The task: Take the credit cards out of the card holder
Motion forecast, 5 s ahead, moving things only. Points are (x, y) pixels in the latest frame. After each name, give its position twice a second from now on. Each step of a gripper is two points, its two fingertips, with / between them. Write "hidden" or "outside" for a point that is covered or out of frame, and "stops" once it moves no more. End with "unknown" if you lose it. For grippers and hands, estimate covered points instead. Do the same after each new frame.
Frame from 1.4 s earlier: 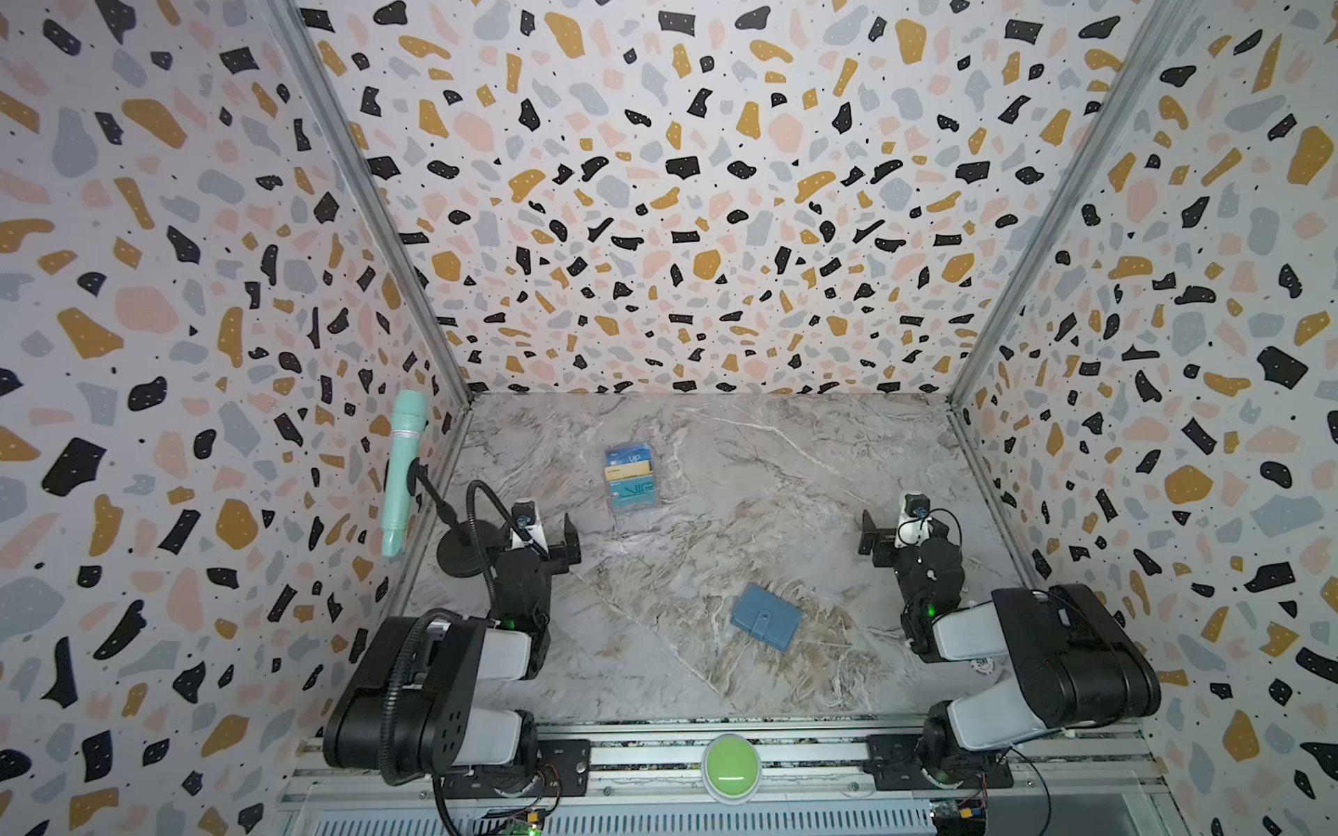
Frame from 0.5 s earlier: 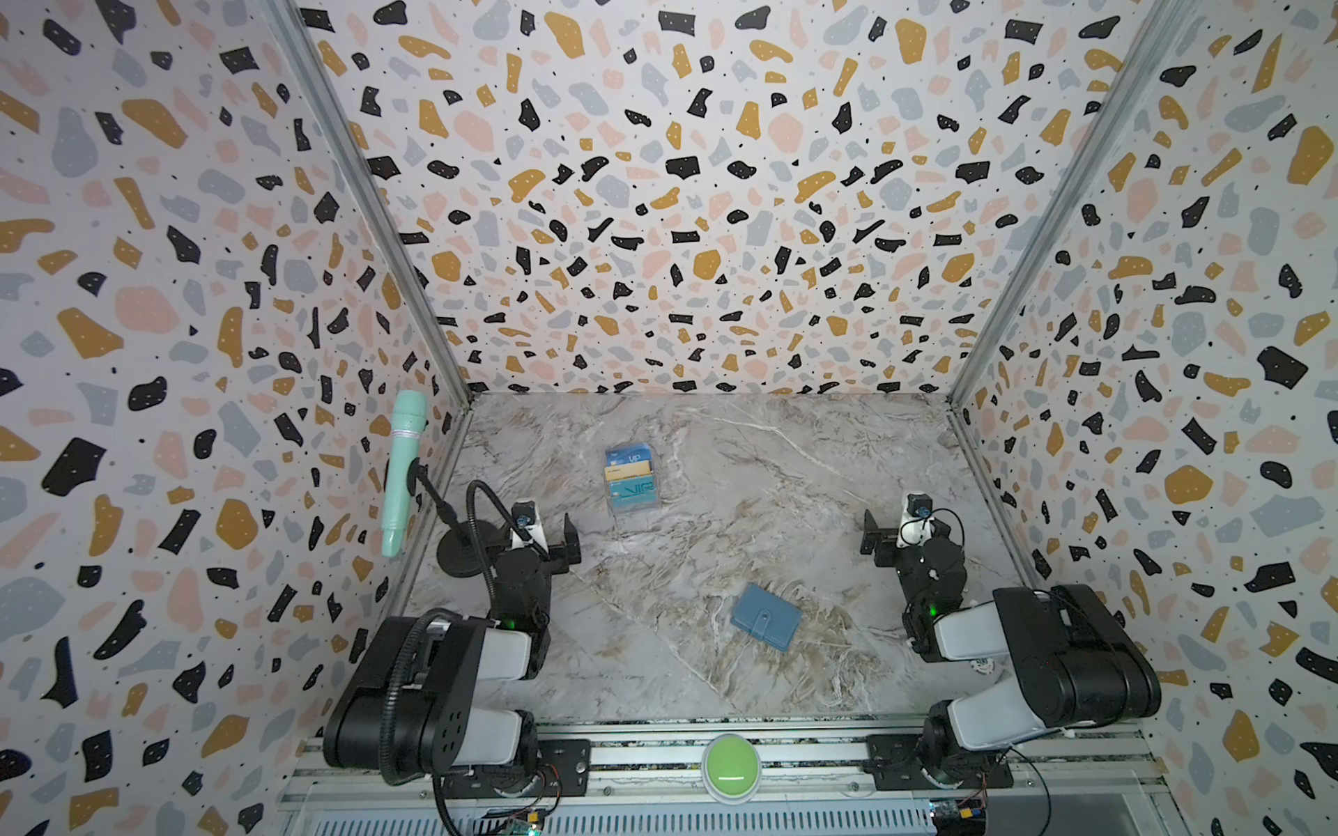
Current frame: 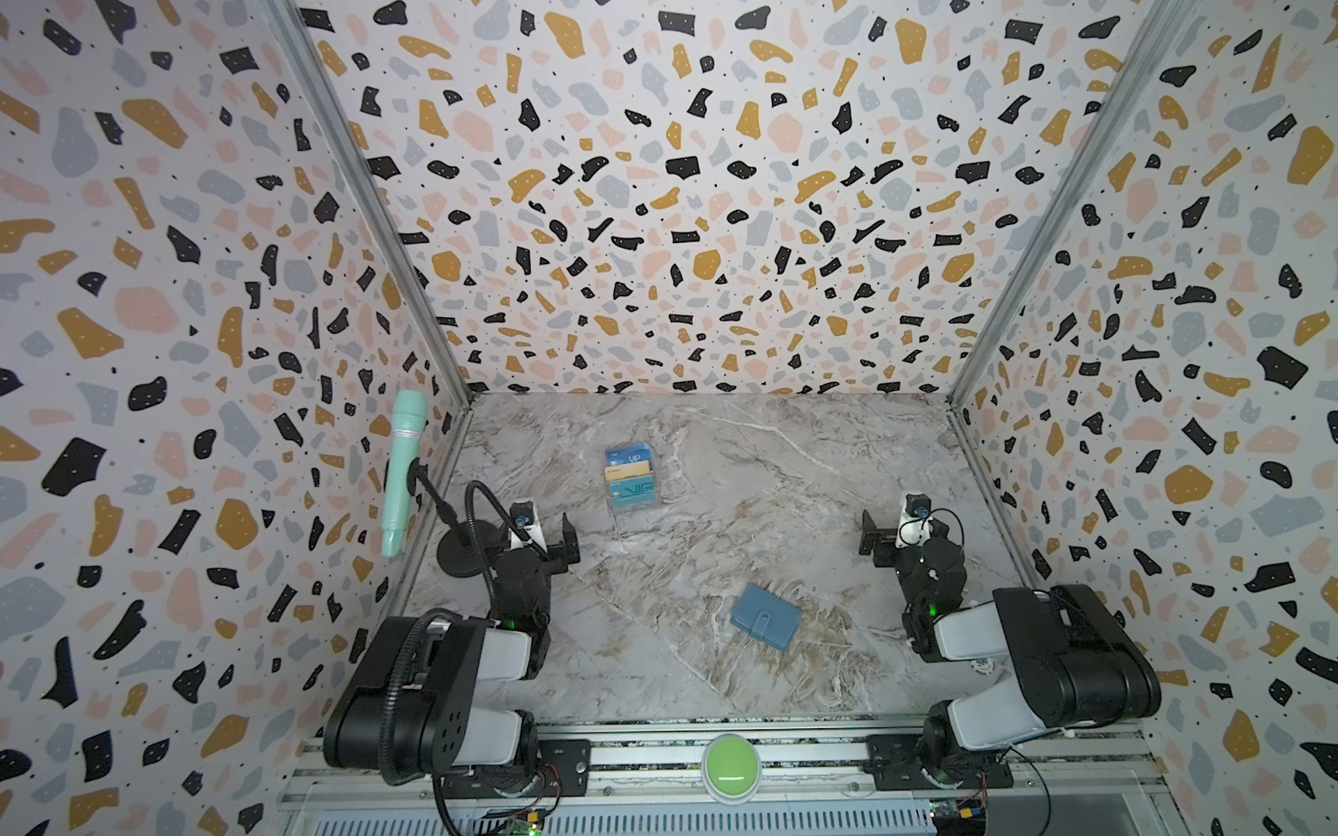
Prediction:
robot's left gripper: (506, 524)/(561, 517) (500, 526)/(556, 517) (489, 498)/(547, 483) (596, 511)/(645, 517) (667, 593)/(694, 608) (701, 629)/(717, 642) (728, 634)/(739, 644) (739, 637)/(746, 644) (736, 625)/(744, 629) stops
robot's right gripper: (873, 510)/(924, 511) (873, 510)/(925, 511) (875, 463)/(929, 465) (806, 523)/(847, 514) (787, 575)/(816, 569) (779, 608)/(803, 604) (782, 611)/(805, 608) (773, 614)/(793, 609) (765, 630)/(782, 627) (769, 618)/(777, 619) (773, 611)/(776, 611)

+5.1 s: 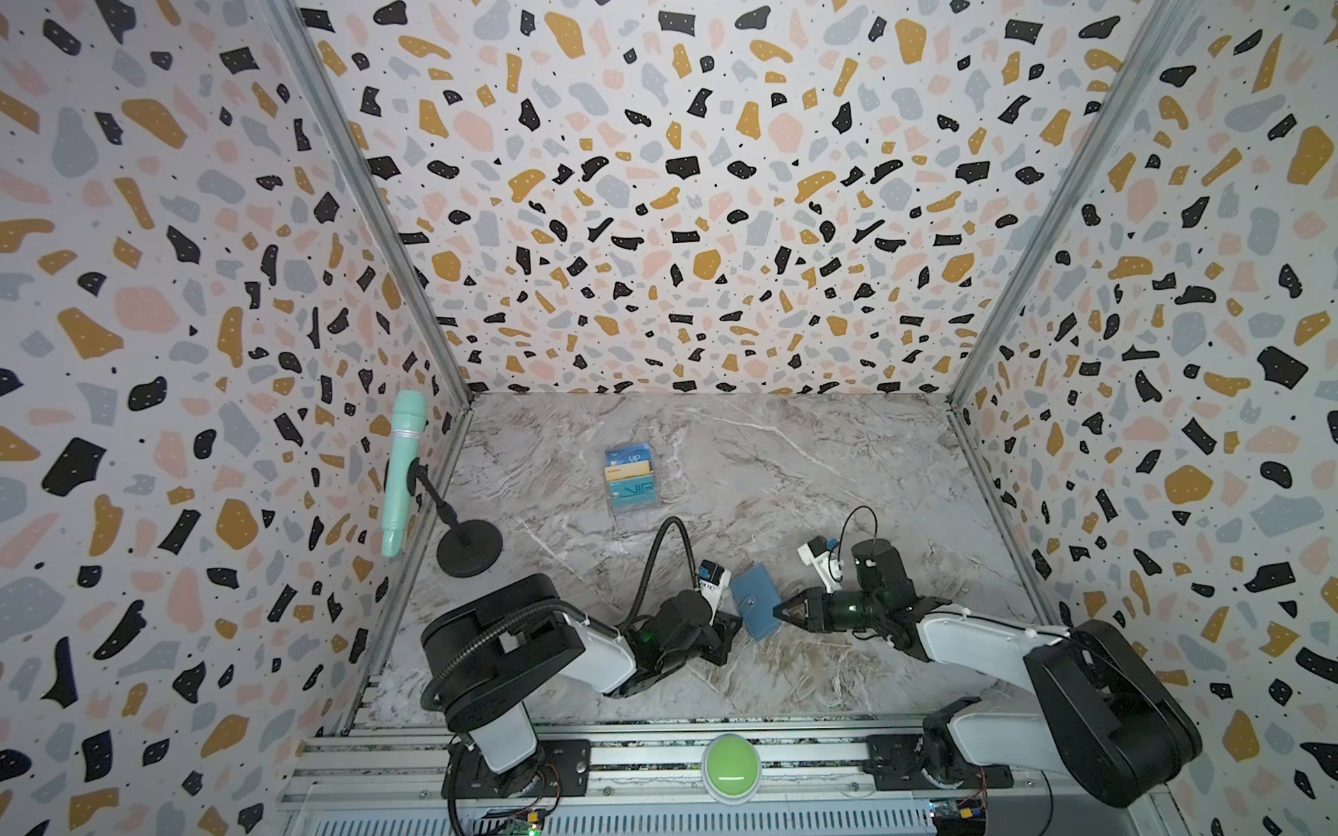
blue card holder: (757, 600) (761, 579) (765, 558) (765, 551) (763, 551) (764, 548) (775, 540) (786, 531) (777, 534) (768, 541) (766, 543)
robot's left gripper: (733, 619)/(741, 622) (739, 574)/(762, 581) (734, 554)/(755, 556) (745, 558)/(763, 560) (747, 556)/(758, 557) (746, 548)/(746, 548) (733, 548)/(734, 548) (733, 553)/(748, 555) (740, 560)/(754, 566) (747, 561)/(757, 568) (738, 553)/(744, 560)
robot's right gripper: (776, 609)/(779, 610) (787, 573)/(790, 571) (783, 572)/(786, 570) (778, 575)/(781, 572) (775, 576)/(779, 573) (778, 574)/(781, 571) (797, 561)/(800, 559) (806, 552)/(808, 550) (796, 557)/(797, 555) (790, 563)/(789, 561) (790, 565)/(788, 563)

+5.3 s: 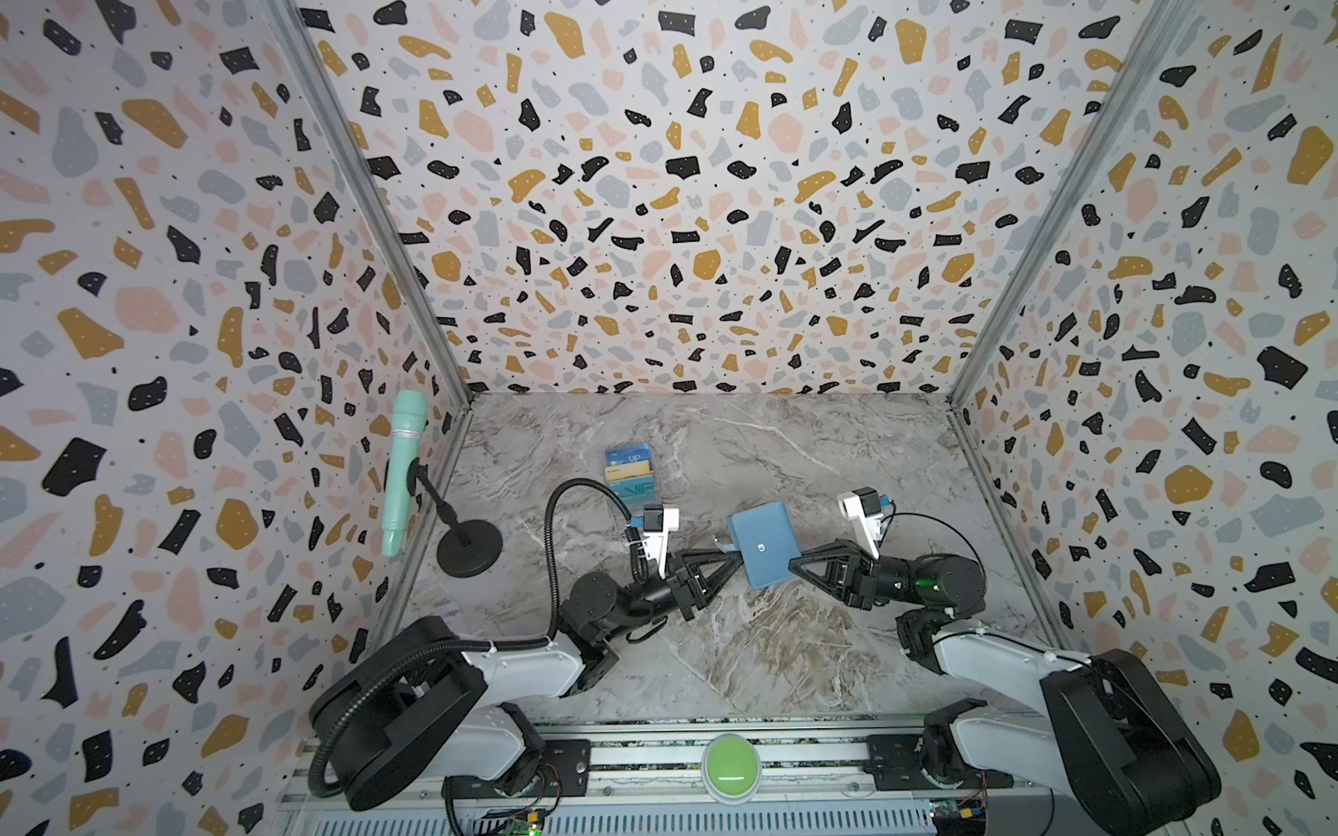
blue card holder: (765, 543) (759, 543) (750, 537) (735, 531) (713, 528) (702, 534) (711, 536) (722, 544) (725, 565) (727, 587) (729, 598)
robot's left gripper: (738, 551)/(740, 555) (730, 551)/(732, 554) (729, 548)/(730, 550) (727, 547)/(728, 547) (698, 532)/(700, 533) (682, 542)/(684, 542) (683, 542)/(684, 542) (690, 546)/(691, 546) (696, 561)/(697, 562) (686, 590)/(687, 590) (676, 605)/(685, 607)
robot's right gripper: (789, 566)/(788, 564) (782, 566)/(781, 564) (778, 566)/(776, 564) (760, 571)/(756, 555) (748, 543)/(771, 517) (706, 554)/(736, 532) (717, 540)/(731, 533) (750, 534)/(750, 534) (765, 548)/(766, 547) (761, 575)/(761, 575) (758, 588)/(759, 588)

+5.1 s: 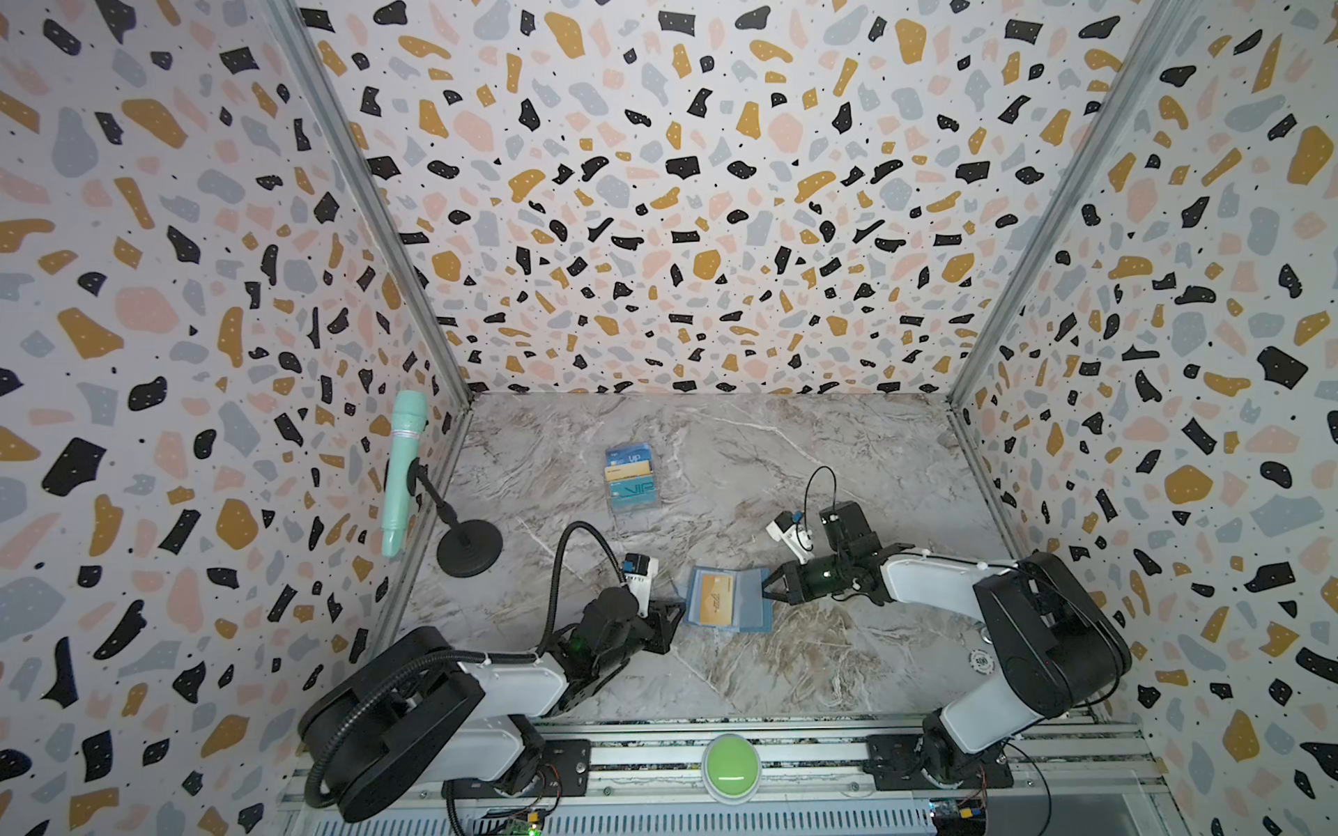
robot's left gripper: (672, 604)/(683, 606) (687, 578)/(699, 582) (687, 578)/(699, 582) (681, 570)/(695, 573) (665, 581)/(678, 583) (686, 589)/(696, 592) (694, 599)/(703, 601) (690, 606)/(698, 608) stops
robot's right gripper: (760, 588)/(760, 588) (764, 573)/(775, 570) (747, 561)/(767, 553) (761, 588)/(772, 585) (744, 566)/(751, 563) (737, 561)/(753, 552) (719, 576)/(729, 569) (734, 579)/(747, 574) (724, 586)/(735, 581) (720, 597)/(730, 594) (715, 601)/(724, 599)

